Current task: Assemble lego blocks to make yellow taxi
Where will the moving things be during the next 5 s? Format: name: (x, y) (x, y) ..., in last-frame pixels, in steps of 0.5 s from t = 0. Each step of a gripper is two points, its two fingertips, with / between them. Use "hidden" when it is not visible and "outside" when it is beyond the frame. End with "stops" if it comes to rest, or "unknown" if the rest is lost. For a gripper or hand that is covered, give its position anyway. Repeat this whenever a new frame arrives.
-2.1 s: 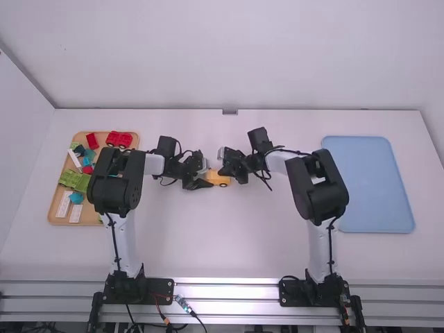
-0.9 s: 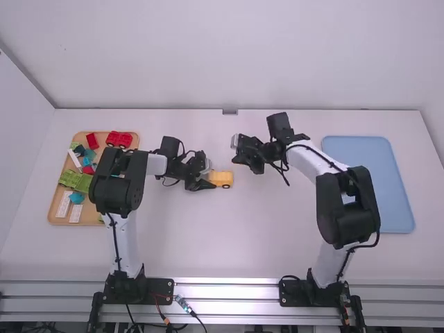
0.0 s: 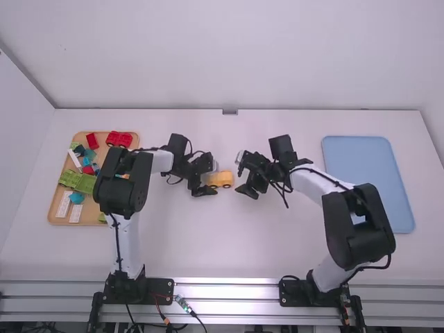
robot's left gripper: (216, 171)/(217, 192) (213, 164)/(213, 185) (191, 134)/(203, 154) (142, 144)/(166, 156) (109, 160)/(136, 157) (113, 165)/(139, 158) (127, 164)/(139, 161) (132, 168)/(136, 167) (125, 173)/(129, 172) (117, 172)/(126, 169) (114, 173)/(125, 170)
robot's right gripper: (236, 189)/(244, 165) (235, 190)/(244, 166) (237, 186)/(247, 163) (236, 181)/(248, 158) (235, 178)/(249, 156) (240, 173)/(258, 155) stops

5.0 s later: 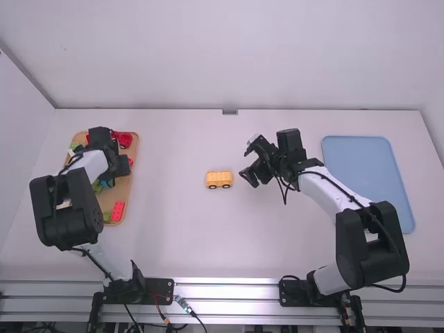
orange-yellow curved lego brick: hidden hidden hidden hidden hidden hidden hidden (142, 154) (176, 164) (189, 171) (204, 168)
robot's left gripper: (114, 173)/(125, 170) (106, 169)/(124, 168) (106, 169)/(124, 170) (113, 168)/(126, 169) (115, 173)/(128, 174) (118, 172)/(124, 173) (119, 166)/(124, 166) (139, 157)/(143, 157) (179, 166)/(182, 167) (191, 173)/(192, 174) (203, 171)/(204, 173)
robot's right gripper: (241, 173)/(258, 155) (241, 173)/(258, 155) (241, 173)/(258, 155) (241, 173)/(258, 155) (241, 173)/(258, 155) (241, 174)/(258, 156) (241, 174)/(258, 155) (241, 173)/(258, 154) (240, 173)/(257, 154) (233, 182)/(237, 153) (227, 184)/(226, 153)

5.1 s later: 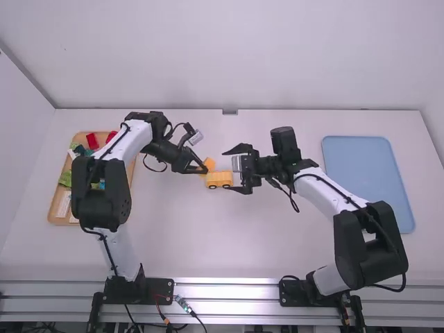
orange-yellow curved lego brick: (207, 167) (220, 170) (221, 176) (225, 182) (228, 187) (227, 187) (226, 187) (226, 187) stops
robot's left gripper: (206, 169)/(206, 171) (218, 171)/(218, 174) (219, 179)/(219, 181) (226, 188)/(225, 191) (227, 189)/(226, 192) (227, 188)/(226, 192) (227, 187)/(227, 191) (228, 187)/(227, 190) (229, 187)/(228, 190) (229, 186)/(228, 189) (232, 178)/(228, 191)
robot's right gripper: (226, 186)/(224, 155) (228, 185)/(225, 154) (233, 194)/(228, 163) (233, 196)/(227, 171) (231, 195)/(226, 178) (230, 193)/(227, 180) (231, 192)/(228, 182) (231, 195)/(227, 178) (231, 192)/(227, 180) (230, 189)/(227, 180) (229, 186)/(227, 178)

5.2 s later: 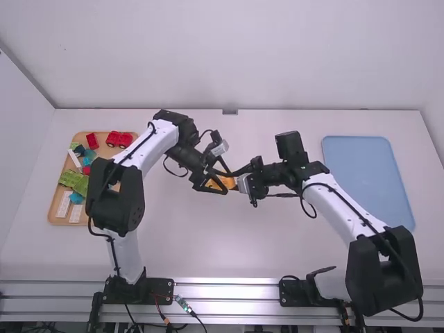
orange-yellow curved lego brick: (226, 182) (234, 168) (239, 161) (242, 160) (239, 165) (234, 174) (228, 178) (226, 178) stops
robot's left gripper: (231, 176)/(227, 192) (229, 144)/(225, 169) (228, 147)/(223, 172) (219, 133)/(223, 159) (212, 147)/(220, 177) (220, 159)/(221, 191) (223, 159)/(222, 192) (224, 156)/(225, 185) (224, 159)/(225, 182) (223, 164)/(225, 183) (223, 165)/(224, 182)
robot's right gripper: (229, 186)/(227, 177) (237, 172)/(237, 163) (242, 167)/(244, 159) (246, 164)/(248, 157) (241, 171)/(243, 164) (238, 180)/(239, 171) (231, 185)/(231, 177) (230, 182)/(230, 174) stops

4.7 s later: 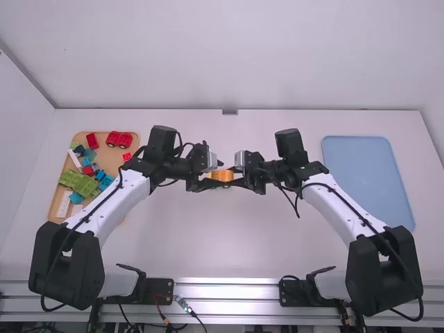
orange-yellow curved lego brick: (223, 176) (223, 176) (224, 176) (224, 176) (224, 176) (222, 175) (218, 171) (214, 168) stops
robot's left gripper: (223, 165)/(225, 182) (223, 165)/(224, 182) (223, 167)/(224, 182) (224, 171)/(224, 182) (224, 172)/(224, 181) (222, 171)/(223, 180) (216, 166)/(217, 174) (212, 165)/(215, 172) stops
robot's right gripper: (227, 182)/(227, 173) (227, 181)/(227, 173) (228, 182)/(228, 173) (228, 182)/(229, 174) (228, 182)/(228, 174) (228, 194)/(229, 163) (236, 183)/(241, 154) (227, 188)/(231, 164) (232, 188)/(232, 164) (227, 188)/(228, 164) (225, 190)/(224, 168)

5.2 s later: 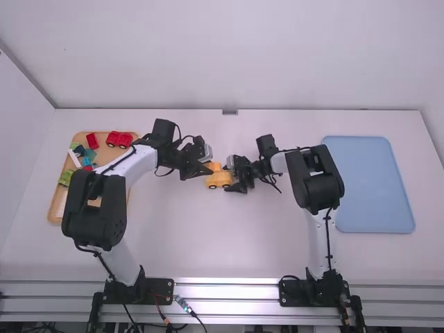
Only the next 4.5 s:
orange-yellow curved lego brick: (212, 167) (212, 170) (212, 173) (213, 175) stops
robot's left gripper: (212, 164)/(213, 171) (212, 167)/(213, 174) (214, 169)/(215, 176) (212, 172)/(213, 179) (213, 174)/(214, 180) (219, 176)/(220, 183) (216, 174)/(217, 180) stops

